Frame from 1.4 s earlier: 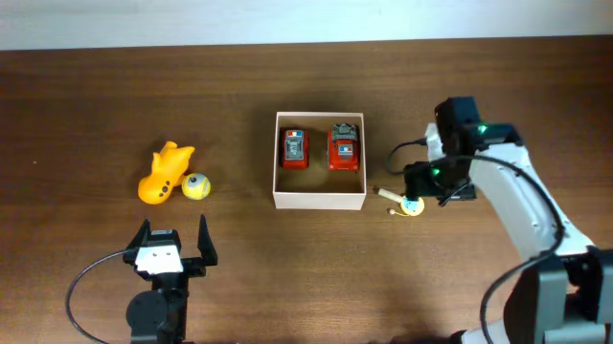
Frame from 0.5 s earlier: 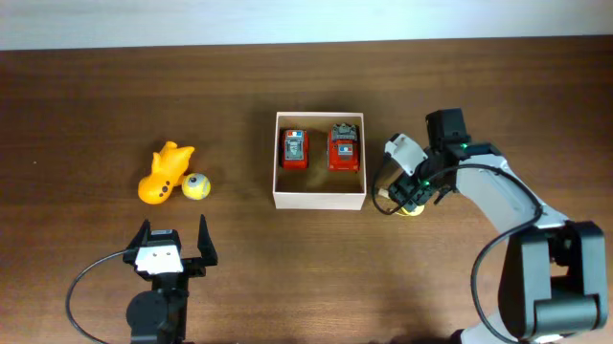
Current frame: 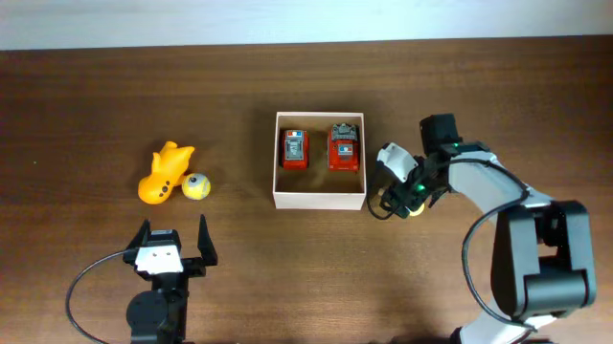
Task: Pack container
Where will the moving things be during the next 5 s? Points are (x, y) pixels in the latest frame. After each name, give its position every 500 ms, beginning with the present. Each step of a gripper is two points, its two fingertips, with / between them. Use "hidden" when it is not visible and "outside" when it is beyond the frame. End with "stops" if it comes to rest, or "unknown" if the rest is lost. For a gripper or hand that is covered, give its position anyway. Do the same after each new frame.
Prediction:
yellow rattle drum with wooden handle: (403, 203) (404, 203) (405, 203) (408, 203) (412, 203) (414, 202) (415, 202) (415, 202) (416, 201) (420, 198) (424, 196)
robot's right gripper: (383, 206)/(402, 183) (388, 201)/(395, 192) (390, 200)/(396, 193) (405, 197)/(411, 189) (404, 196)/(410, 188) (396, 193)/(409, 182) (395, 193)/(409, 184) (399, 193)/(409, 186) (408, 189)/(416, 183) (411, 187)/(416, 184) (413, 185)/(417, 183)

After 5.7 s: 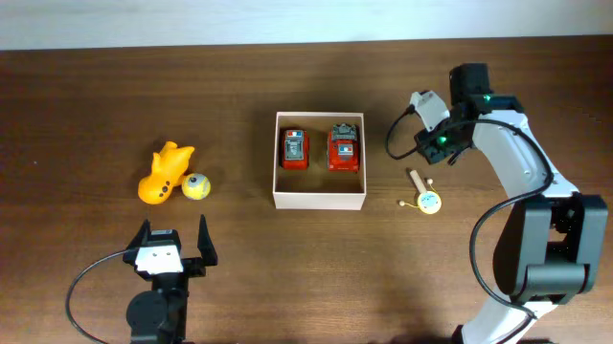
yellow rattle drum with wooden handle: (425, 196) (425, 196) (426, 196) (426, 195) (426, 195) (427, 194) (428, 163) (424, 127) (363, 131) (331, 134) (326, 143)
robot's right gripper: (419, 151)/(426, 148) (415, 168)/(427, 161) (408, 185)/(419, 178) (406, 183)/(415, 178) (409, 181)/(413, 180) (412, 182)/(414, 181) (417, 151)/(419, 150) (406, 105)/(408, 104) (330, 113)/(333, 111) (318, 109)/(322, 108) (316, 123)/(320, 123)

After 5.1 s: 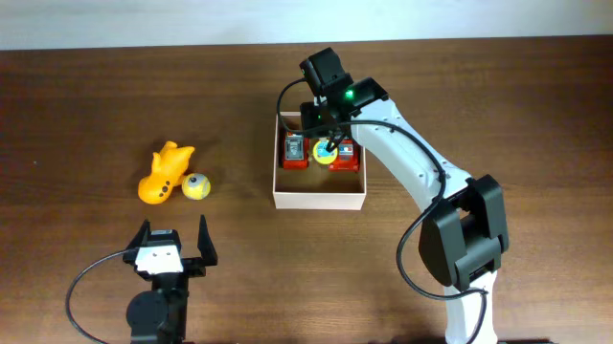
yellow rattle drum with wooden handle: (326, 144) (321, 151) (318, 157) stops
robot's left gripper: (148, 221)/(200, 217) (148, 221)/(200, 217) (148, 221)/(200, 217) (148, 221)/(200, 217) (148, 221)/(200, 217) (148, 221)/(200, 217) (147, 221)/(199, 217) (129, 210)/(185, 204) (138, 203)/(191, 197) (172, 185)/(217, 179) (172, 179)/(209, 157)
robot's right gripper: (316, 123)/(319, 123) (308, 129)/(312, 129) (304, 131)/(315, 130) (293, 121)/(319, 116) (380, 61)/(431, 60) (520, 57)/(566, 81) (514, 71)/(554, 99) stops

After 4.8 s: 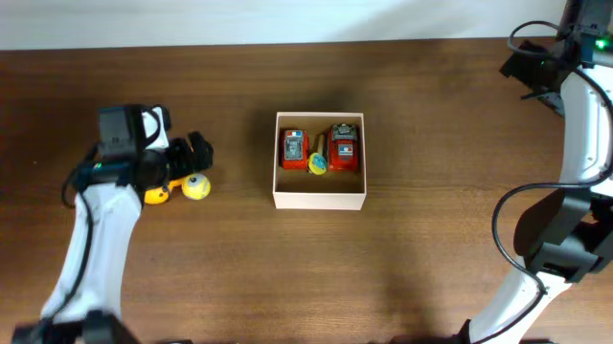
orange rubber animal toy: (165, 173) (165, 173) (165, 173) (165, 173) (165, 173) (165, 173) (165, 173) (165, 176) (164, 172) (183, 143) (243, 120)
robot's left gripper: (170, 164)/(210, 148) (164, 183)/(200, 160) (149, 153)/(188, 128) (135, 169)/(172, 140) (146, 181)/(173, 154) (152, 172)/(167, 156) (146, 171)/(160, 154) (153, 164)/(153, 164) (155, 169)/(155, 169) (155, 122)/(155, 122) (244, 102)/(244, 102)

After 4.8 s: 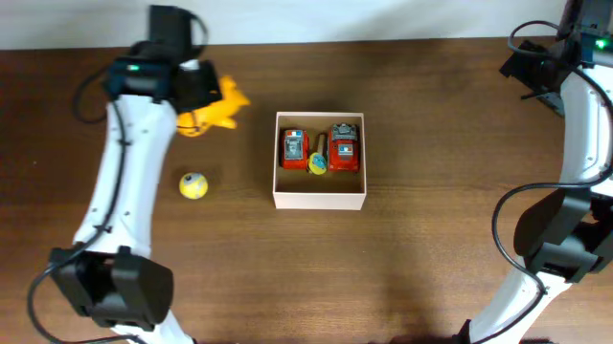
orange rubber animal toy: (213, 108) (303, 145) (325, 174) (327, 177) stops
robot's left gripper: (204, 93)/(204, 93) (299, 125)/(299, 125) (326, 159)/(326, 159) (336, 170)/(336, 170) (330, 175)/(338, 178) (317, 175)/(350, 184) (318, 146)/(355, 155) (215, 132)/(257, 130) (174, 177)/(218, 178) (181, 189)/(220, 189) (187, 192)/(218, 190)

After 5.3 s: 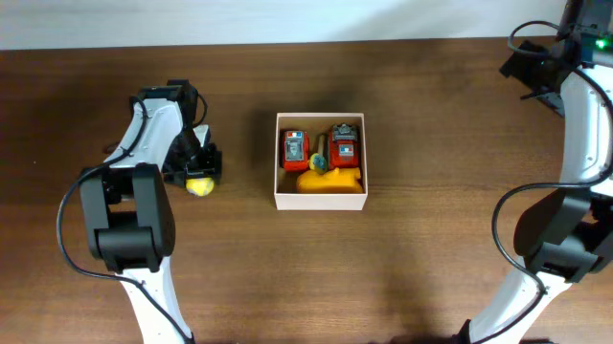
small yellow ball: (199, 183) (201, 185) (210, 144) (248, 160) (286, 176) (295, 180) (297, 176) (302, 156) (298, 165) (294, 175) (291, 183)
robot's left gripper: (187, 187)/(217, 184) (194, 187)/(211, 186) (203, 142)/(222, 143) (264, 136)/(284, 139) (291, 169)/(309, 174) (292, 177)/(309, 182) (287, 179)/(310, 185) (291, 150)/(316, 157) (284, 152)/(309, 159) stops

